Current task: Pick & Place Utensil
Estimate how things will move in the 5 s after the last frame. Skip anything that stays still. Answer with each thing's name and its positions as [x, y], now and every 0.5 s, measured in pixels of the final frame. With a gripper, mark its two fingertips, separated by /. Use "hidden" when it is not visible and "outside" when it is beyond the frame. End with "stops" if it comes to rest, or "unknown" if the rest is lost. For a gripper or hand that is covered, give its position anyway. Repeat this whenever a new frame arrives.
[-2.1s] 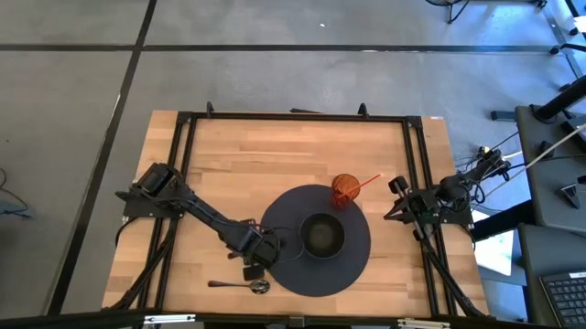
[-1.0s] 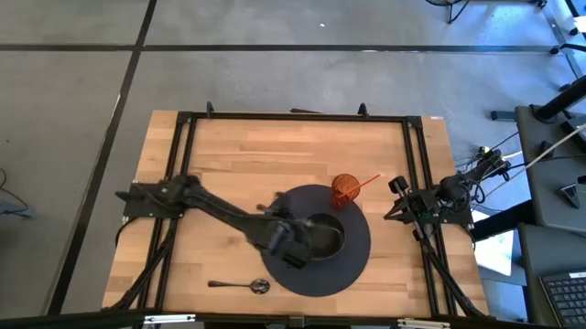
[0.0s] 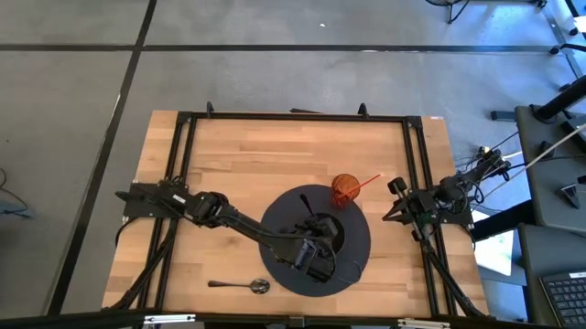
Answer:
robot's left gripper: [314, 216]/[314, 216] [313, 223]/[313, 223] [313, 222]/[312, 222] [315, 221]/[311, 222] [288, 220]/[287, 224] [271, 264]/[271, 265] [258, 250]/[258, 250] [255, 252]/[255, 252] [255, 273]/[255, 273] [245, 281]/[245, 286] [241, 278]/[241, 290]

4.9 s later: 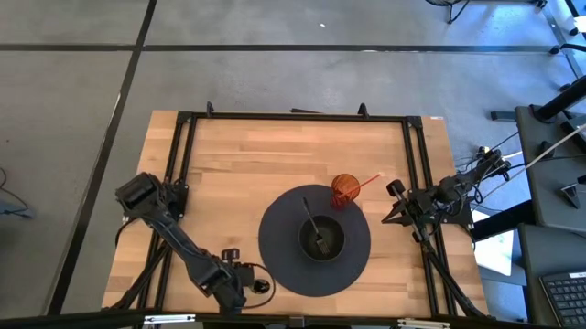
metal fork: [316, 226] [316, 226] [316, 226] [316, 226] [316, 226] [316, 226] [316, 226] [316, 226] [320, 228] [320, 225] [313, 208]
metal spoon: [240, 286] [240, 286] [246, 264] [261, 238] [291, 217] [317, 216] [322, 221] [325, 226] [324, 229] [325, 226] [317, 207]
robot's left gripper: [241, 278]/[241, 289] [243, 276]/[243, 285] [240, 273]/[240, 273] [262, 232]/[262, 232] [295, 213]/[295, 213] [320, 215]/[320, 215] [324, 219]/[324, 219] [326, 228]/[326, 228] [324, 233]/[324, 233] [325, 234]/[323, 234] [326, 227]/[325, 227]

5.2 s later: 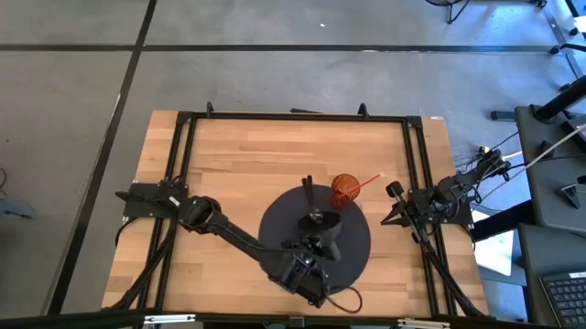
metal fork: [310, 201] [310, 201] [310, 201] hidden hidden hidden hidden hidden [271, 181] stops
metal spoon: [313, 200] [313, 200] [313, 200] hidden hidden hidden hidden hidden [271, 175] [268, 174] [263, 172]
black bowl: [320, 227] [315, 224] [315, 223] [315, 223] [315, 223] [315, 223] [315, 222] [312, 214] [308, 202] [306, 203] [306, 215]
robot's left gripper: [324, 231]/[324, 231] [314, 233]/[314, 233] [295, 268]/[295, 268] [308, 234]/[308, 234] [318, 200]/[318, 202] [313, 209]/[313, 222] [310, 206]/[310, 222] [310, 213]/[309, 227] [308, 221]/[308, 223] [307, 220]/[306, 221] [303, 237]/[303, 237]

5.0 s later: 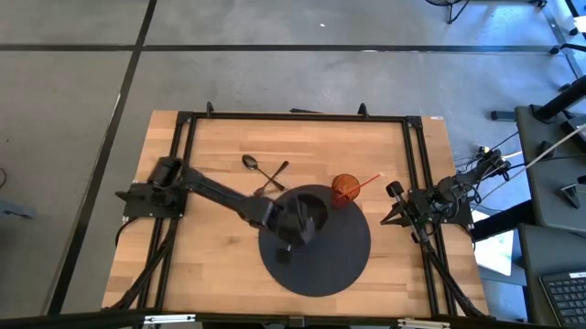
black bowl: [306, 215] [309, 225] stops
robot's left gripper: [303, 237]/[303, 237] [307, 249]/[306, 251] [301, 240]/[296, 249] [265, 195]/[265, 202] [251, 171]/[252, 171] [247, 162]/[247, 162] [252, 165]/[252, 165] [257, 166]/[257, 166] [264, 169]/[263, 171] [266, 169]/[262, 177] [263, 169]/[259, 176]

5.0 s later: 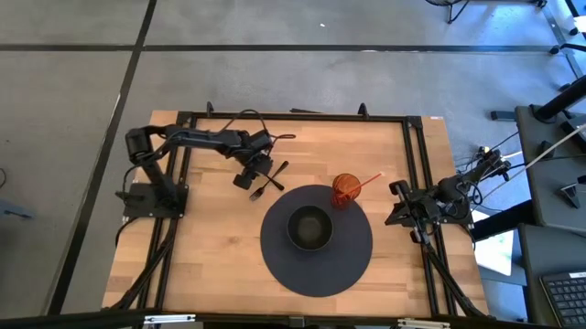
metal spoon: [263, 172] [263, 172] [265, 172] [262, 165] [283, 169] [300, 212] [312, 218] [324, 225] [326, 226] [323, 228] [321, 227]
robot's left gripper: [263, 169]/[259, 176] [262, 170]/[260, 174] [261, 172]/[261, 172] [259, 166]/[259, 166] [281, 171]/[280, 171] [301, 212]/[300, 212] [329, 227]/[329, 228] [327, 231]/[327, 231] [325, 225]/[325, 225] [321, 229]/[321, 229] [319, 227]/[319, 227]

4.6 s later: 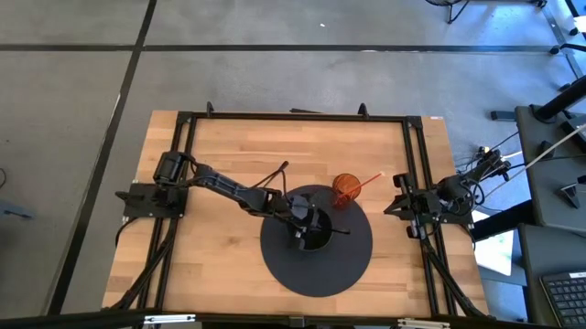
metal fork: [269, 181] [269, 181] [269, 181] [269, 181] [269, 181] [269, 181] [269, 181] [269, 181] [271, 185] [279, 205] [286, 225]
robot's left gripper: [321, 229]/[321, 229] [319, 227]/[319, 227] [321, 227]/[320, 231] [310, 222]/[307, 228] [276, 181]/[277, 182] [264, 172]/[265, 173] [270, 176]/[274, 185] [269, 173]/[273, 181] [269, 177]/[270, 181] [275, 168]/[275, 169] [300, 199]/[300, 199]

